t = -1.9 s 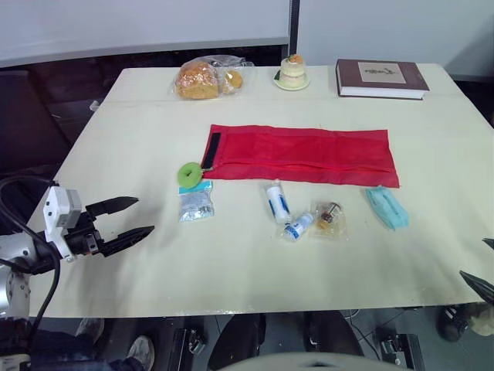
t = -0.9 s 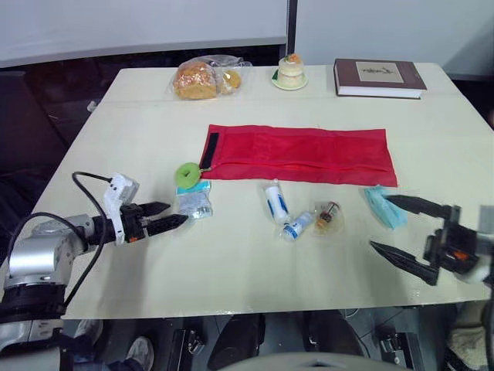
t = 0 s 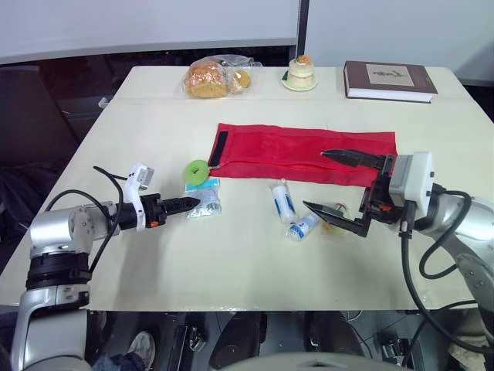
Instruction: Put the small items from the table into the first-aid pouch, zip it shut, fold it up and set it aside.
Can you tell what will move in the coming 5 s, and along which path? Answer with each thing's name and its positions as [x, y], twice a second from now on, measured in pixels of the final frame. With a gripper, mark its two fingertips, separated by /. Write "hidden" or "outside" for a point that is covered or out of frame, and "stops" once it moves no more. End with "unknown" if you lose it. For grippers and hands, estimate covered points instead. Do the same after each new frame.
clear packet with blue header: [203, 197] [214, 199] [271, 170] [304, 164] [311, 166] [315, 162] [317, 160] [318, 160] [318, 161] [322, 159] [325, 156]
left gripper: [199, 200]/[201, 202] [204, 204]/[205, 206] [257, 175]/[259, 177] [286, 168]/[288, 170] [291, 170]/[293, 172] [294, 167]/[297, 170] [280, 162]/[286, 167] [250, 154]/[262, 165] [221, 146]/[239, 163] [217, 137]/[234, 163] [217, 130]/[229, 159]
right gripper: [320, 153]/[302, 202] [321, 151]/[301, 199] [313, 171]/[293, 194] [306, 168]/[297, 175] [306, 164]/[304, 167] [307, 170]/[305, 173] [309, 173]/[308, 175] [313, 174]/[312, 176] [318, 175]/[316, 177] [322, 172]/[321, 174] [326, 170]/[324, 172]

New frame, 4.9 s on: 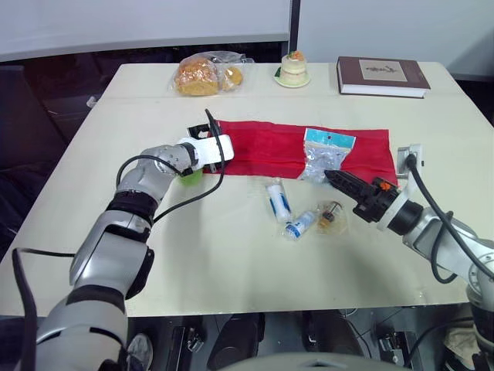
red first-aid pouch: [299, 152] [298, 149] [312, 153] [330, 156] [338, 157] [338, 156] [339, 156] [340, 155] [340, 153] stops
clear packet with blue header: [325, 157] [327, 154] [321, 161] [304, 170] [292, 175] [290, 174] [287, 174] [284, 174] [283, 170] [283, 165] [280, 163]
long white and blue bandage roll: [279, 202] [279, 202] [280, 202] [282, 207] [282, 210] [280, 211] [278, 211] [276, 212] [274, 212] [273, 212] [271, 216]
short white and blue bandage roll: [300, 226] [300, 226] [301, 225] [303, 225] [302, 225] [299, 224] [296, 223] [293, 222] [291, 222] stops
left gripper: [216, 128]/[229, 160] [219, 139]/[226, 153] [232, 149]/[237, 159] [254, 160]/[257, 165] [265, 166]/[268, 169] [267, 166]/[270, 169] [269, 166]/[271, 169] [271, 166]/[273, 169] [273, 167]/[275, 170] stops
right gripper: [326, 170]/[324, 172] [327, 168]/[326, 170] [321, 175]/[319, 177] [305, 180]/[304, 183] [295, 180]/[293, 183] [292, 178]/[290, 181] [288, 176]/[287, 179] [285, 174]/[284, 177] [285, 170]/[283, 173] [284, 167]/[283, 170] [280, 164]/[279, 168]

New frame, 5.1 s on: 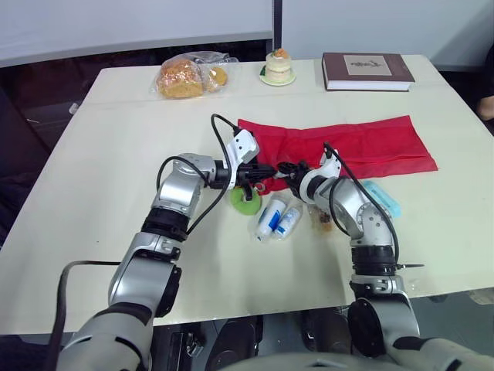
red first-aid pouch: [337, 154] [338, 154] [340, 155] [340, 154] [325, 146] [321, 145] [307, 148] [293, 151] stops
clear packet with blue header: [279, 164] [280, 164] [282, 164] [281, 161] [271, 154] [267, 153] [249, 148] [232, 146] [228, 147] [232, 148] hidden
long white and blue bandage roll: [271, 218] [271, 218] [272, 218] [272, 218] [271, 219] [271, 219] [274, 218] [276, 217] [278, 217] stops
left gripper: [275, 169]/[277, 172] [273, 167]/[275, 170] [273, 166]/[275, 169] [273, 166]/[276, 169] [272, 166]/[274, 169] [267, 165]/[269, 168] [241, 158]/[243, 162] [221, 157]/[223, 160] [217, 154]/[223, 170] [247, 146]/[253, 175] [269, 143]/[280, 172]
right gripper: [279, 164]/[277, 168] [289, 173]/[286, 177] [284, 175]/[282, 178] [280, 168]/[278, 172] [276, 160]/[275, 165] [281, 162]/[279, 165] [319, 163]/[302, 181] [360, 169]/[335, 196] [383, 170]/[356, 200] [391, 166]/[361, 196] [396, 169]/[362, 194]

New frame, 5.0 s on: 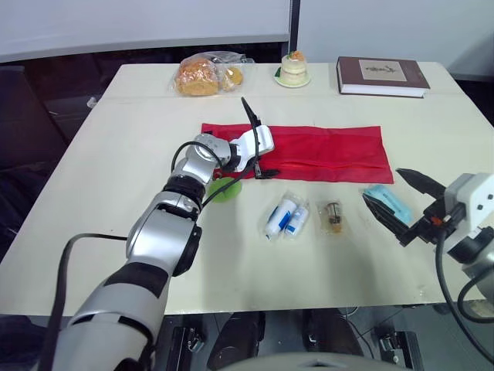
red first-aid pouch: [293, 154] [293, 154] [293, 154] [288, 154] [285, 157] [283, 159] stops
short white and blue bandage roll: [297, 220] [297, 220] [297, 220] [297, 220] [297, 220] [297, 220] [297, 220] [298, 220] [298, 220] [301, 228] [302, 233]
left gripper: [269, 143]/[280, 172] [271, 143]/[281, 166] [275, 150]/[278, 159] [271, 157]/[273, 161] [268, 163]/[270, 166] stops
right gripper: [396, 169]/[362, 194] [399, 170]/[364, 193] [398, 169]/[363, 193] [389, 172]/[356, 197] [386, 175]/[357, 205] [390, 179]/[369, 217] [387, 176]/[379, 218] [355, 169]/[354, 210] [295, 169]/[297, 204] [280, 184]/[289, 218] [282, 197]/[287, 216]

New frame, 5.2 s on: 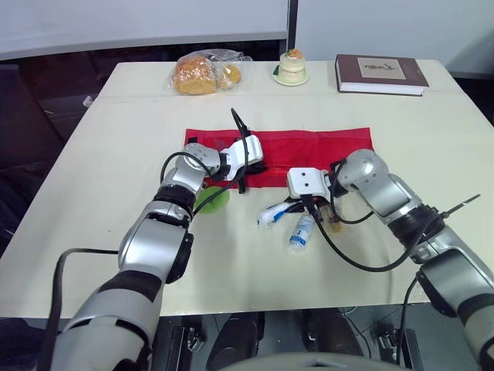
red first-aid pouch: [281, 158] [289, 158] [299, 160] stops
long white and blue bandage roll: [279, 212] [307, 174] [299, 171] [300, 167] [299, 167] [300, 166] [301, 167] [300, 171] stops
left gripper: [266, 165]/[268, 169] [277, 163]/[280, 166] [283, 161]/[285, 164] [284, 160]/[287, 163] [289, 162]/[291, 165] [292, 166]/[294, 169] [288, 168]/[291, 171] stops
right gripper: [283, 201]/[285, 210] [313, 173]/[313, 179] [299, 169]/[298, 176] [297, 163]/[296, 171] [296, 164]/[294, 173] [301, 160]/[295, 171] [302, 160]/[287, 172] [299, 166]/[282, 184] [302, 164]/[294, 190] [304, 164]/[288, 190] [306, 164]/[283, 190]

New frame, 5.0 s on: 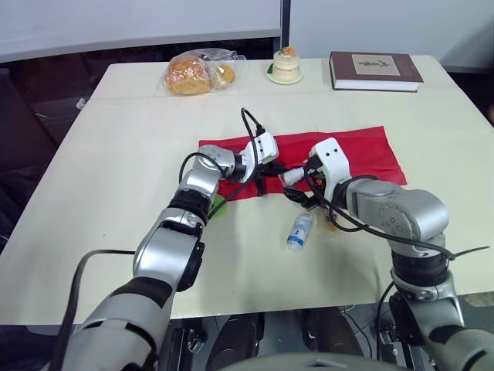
long white and blue bandage roll: [299, 173] [301, 172] [303, 170] [299, 172] [296, 175] [299, 172] [302, 169] [298, 165] [295, 162] [297, 166] [299, 168]
right gripper: [306, 164]/[283, 190] [303, 170]/[285, 178] [303, 165]/[297, 170] [297, 167]/[291, 173] [298, 175]/[289, 182] [302, 171]/[293, 178] [304, 168]/[296, 175] [298, 164]/[290, 170] [293, 163]/[286, 167] [295, 172]/[290, 175] [306, 182]/[302, 185]

